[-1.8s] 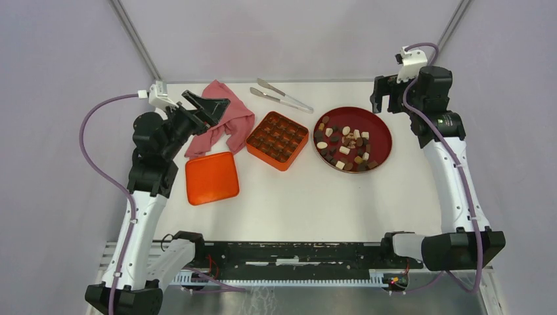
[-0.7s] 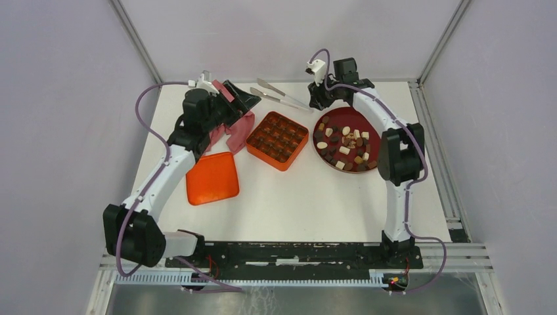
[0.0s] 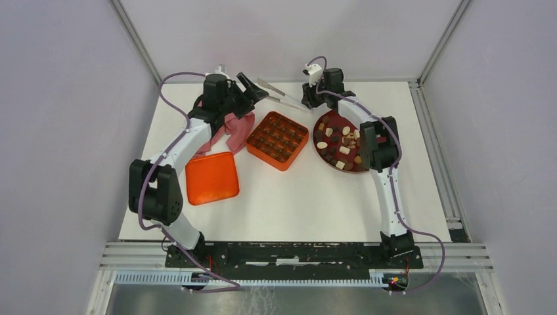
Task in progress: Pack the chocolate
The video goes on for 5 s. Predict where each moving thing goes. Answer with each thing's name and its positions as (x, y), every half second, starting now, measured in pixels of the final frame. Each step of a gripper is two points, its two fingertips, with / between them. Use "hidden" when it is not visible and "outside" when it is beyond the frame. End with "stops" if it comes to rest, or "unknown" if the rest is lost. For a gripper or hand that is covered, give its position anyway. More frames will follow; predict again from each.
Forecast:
metal tongs with white handle: (280, 96) (282, 95) (285, 95) (286, 96) (287, 98) (287, 97) (293, 82) (309, 53) (314, 61) (317, 72) (316, 82)
robot's left gripper: (255, 106)/(268, 94) (257, 106)/(269, 94) (257, 106)/(270, 94) (257, 111)/(270, 100) (259, 113)/(271, 102) (262, 111)/(275, 100) (267, 102)/(278, 90) (277, 72)/(281, 69) (302, 68)/(304, 78) (321, 79)/(324, 90) (335, 86)/(335, 86)
robot's right gripper: (303, 102)/(307, 99) (303, 102)/(307, 99) (303, 105)/(305, 103) (309, 111)/(309, 111) (306, 112)/(309, 110) (303, 110)/(303, 110) (306, 95)/(306, 95) (321, 77)/(321, 77) (330, 87)/(330, 87) (334, 100)/(334, 100) (333, 110)/(333, 110)

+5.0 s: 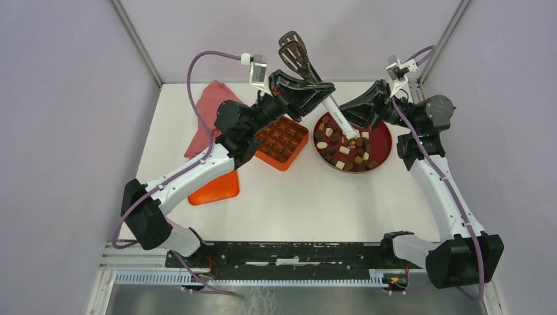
metal tongs with white handle: (316, 83) (314, 87) (299, 102) (299, 102) (303, 103) (306, 103) stops
robot's left gripper: (335, 86)/(335, 86) (334, 90)/(334, 90) (315, 103)/(315, 103) (318, 107)/(318, 107) (321, 108)/(321, 108) (325, 108)/(325, 108) stops
robot's right gripper: (333, 110)/(333, 110) (332, 116)/(333, 110) (336, 122)/(340, 92) (321, 136)/(324, 109) (310, 135)/(312, 117) (307, 135)/(308, 121) stops

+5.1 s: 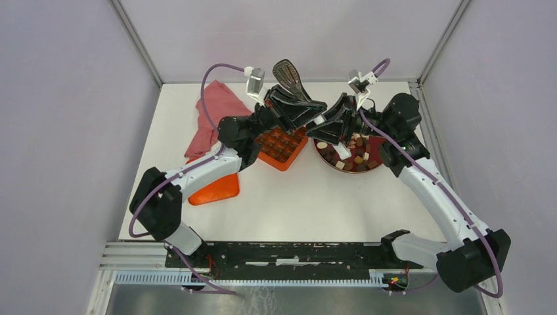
metal tongs with white handle: (309, 106) (310, 104) (317, 103) (331, 102) (348, 114) (368, 136) (378, 151) (378, 157) (379, 156) (379, 158) (377, 162)
robot's left gripper: (327, 106)/(327, 106) (326, 101)/(325, 104) (319, 99)/(319, 109) (297, 104)/(303, 111) (278, 115)/(289, 119) (278, 125)/(289, 129) (280, 129)/(291, 133) (274, 130)/(290, 133) stops
robot's right gripper: (305, 131)/(306, 126) (305, 130)/(306, 124) (308, 128)/(308, 123) (321, 123)/(322, 118) (347, 131)/(352, 125) (369, 150)/(373, 145) (380, 167)/(384, 163) (382, 174)/(386, 169) (383, 168)/(387, 163) (382, 169)/(387, 163) (382, 174)/(385, 169)

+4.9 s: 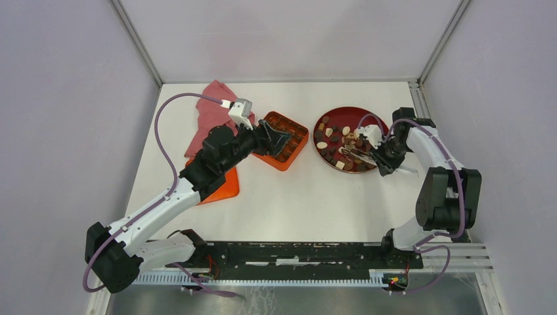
metal tongs with white handle: (377, 162) (377, 161) (374, 148) (369, 140) (360, 134) (328, 128) (312, 126) (308, 126) (304, 128) stops
white rectangular chocolate: (343, 150) (341, 149) (338, 133) (333, 121) (324, 114) (291, 111) (277, 110) (274, 112) (272, 116) (272, 119) (272, 121)
robot's left gripper: (273, 130)/(290, 134) (273, 130)/(290, 134) (266, 133)/(284, 134) (246, 127)/(264, 125) (244, 128)/(260, 124) (232, 138)/(249, 132) (225, 143)/(241, 136) (225, 146)/(241, 138) stops
robot's right gripper: (382, 174)/(385, 169) (381, 173)/(384, 168) (378, 161)/(382, 156) (370, 154)/(374, 149) (362, 149)/(366, 144) (331, 140)/(334, 135) (312, 136)/(315, 131) (309, 135)/(312, 130) (308, 140)/(311, 135) stops

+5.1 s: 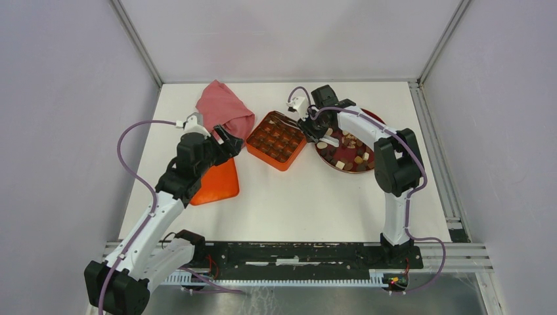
metal tongs with white handle: (302, 130) (320, 121) (357, 137) (375, 152) (377, 154) (376, 156) (376, 155) (377, 153) (376, 154) (373, 144) (338, 131)
brown chocolate: (345, 141) (345, 141) (345, 141) (345, 141) (345, 141) (345, 141) (345, 141) (345, 141) (345, 140) (339, 125) (301, 112)
robot's left gripper: (225, 148)/(241, 140) (227, 144)/(242, 136) (237, 141)/(251, 133) (238, 142)/(252, 135) (238, 143)/(251, 135) (238, 143)/(251, 135) (238, 143)/(251, 135) (238, 143)/(251, 135) (238, 143)/(251, 135) (238, 143)/(251, 135) (229, 130)/(246, 121)
robot's right gripper: (307, 140)/(311, 135) (320, 132)/(323, 127) (363, 159)/(368, 155) (375, 166)/(380, 161) (377, 169)/(383, 164) (376, 172)/(382, 167) (377, 170)/(383, 164) (377, 167)/(382, 163) (378, 167)/(381, 165) (377, 159)/(379, 156) (337, 142)/(340, 138)

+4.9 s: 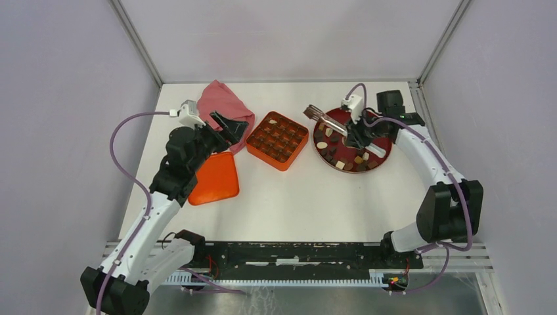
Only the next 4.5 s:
metal tongs with white handle: (344, 131) (302, 131) (297, 128) (298, 130) (298, 131) (298, 131) (300, 128) (333, 132) (365, 145) (369, 154)
brown chocolate: (307, 111) (264, 117) (262, 116) (265, 119) stops
robot's left gripper: (230, 131)/(246, 122) (229, 132)/(245, 123) (228, 138)/(244, 128) (228, 140)/(245, 131) (229, 141)/(245, 131) (229, 141)/(245, 132) (228, 141)/(244, 131) (233, 136)/(248, 127) (240, 135)/(254, 126) (240, 137)/(254, 129)
robot's right gripper: (345, 143)/(347, 139) (305, 140)/(307, 136) (301, 138)/(303, 134) (302, 142)/(304, 138) (302, 142)/(304, 138) (302, 143)/(305, 137) (302, 140)/(305, 135) (335, 141)/(340, 136) (367, 161)/(372, 157) (371, 169)/(375, 165)

